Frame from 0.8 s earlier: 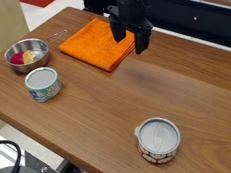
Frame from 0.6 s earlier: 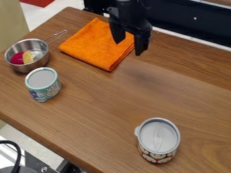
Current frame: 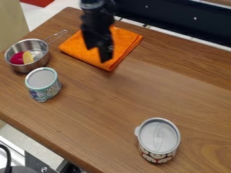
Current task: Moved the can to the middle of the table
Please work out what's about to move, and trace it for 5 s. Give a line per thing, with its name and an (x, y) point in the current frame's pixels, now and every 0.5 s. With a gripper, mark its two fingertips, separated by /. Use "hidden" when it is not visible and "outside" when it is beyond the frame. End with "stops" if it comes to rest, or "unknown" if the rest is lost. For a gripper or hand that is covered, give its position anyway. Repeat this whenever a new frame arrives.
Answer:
teal can: (43, 85) (43, 85) (43, 85) (43, 85) (43, 85) (43, 85) (44, 85) (52, 85) (72, 85) (94, 86) (116, 85)
black robot gripper: (92, 48)/(106, 61) (56, 49)/(65, 62) (27, 53)/(32, 66) (11, 61)/(16, 75) (9, 64)/(13, 79) (11, 71)/(15, 86) (17, 80)/(20, 97) (28, 84)/(32, 101) (50, 80)/(57, 97) (71, 80)/(78, 97) (94, 79)/(102, 97)

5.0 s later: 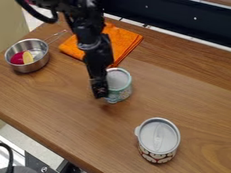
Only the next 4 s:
teal can: (116, 85) (135, 82) (155, 80) (166, 77) (169, 75) stops
black robot gripper: (94, 79)/(102, 97) (114, 78)/(124, 96) (133, 76)/(146, 94) (144, 74)/(158, 91) (140, 72)/(154, 89) (120, 73)/(132, 90) (105, 78)/(121, 96) (84, 77)/(106, 92) (62, 68)/(90, 78)

